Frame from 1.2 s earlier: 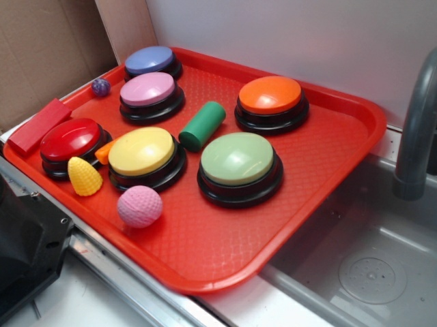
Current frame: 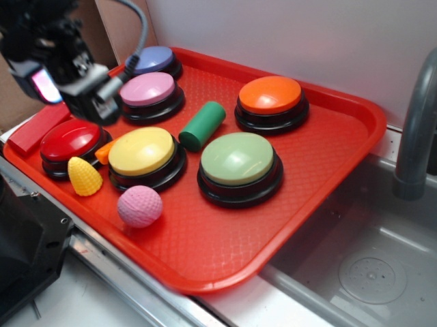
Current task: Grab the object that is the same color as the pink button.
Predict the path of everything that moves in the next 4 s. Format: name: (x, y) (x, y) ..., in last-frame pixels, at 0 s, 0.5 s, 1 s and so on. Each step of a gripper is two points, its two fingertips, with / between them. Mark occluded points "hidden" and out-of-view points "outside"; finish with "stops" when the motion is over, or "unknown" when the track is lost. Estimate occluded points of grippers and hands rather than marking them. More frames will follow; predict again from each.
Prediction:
pink dimpled ball: (139, 206) (138, 207) (137, 207) (133, 201) (119, 165) (88, 52) (81, 5) (71, 46) (65, 70)
orange toy carrot: (114, 147) (114, 147) (114, 147) (114, 147) (114, 147) (114, 147) (114, 147) (128, 138) (136, 132)
robot's right gripper: (67, 101)/(108, 114) (111, 170)/(156, 188) (121, 204)/(167, 224) (127, 215)/(159, 228) (115, 171)/(142, 179) (84, 63)/(111, 65) (77, 16)/(104, 15) (74, 22)/(114, 20) (74, 22)/(114, 20)

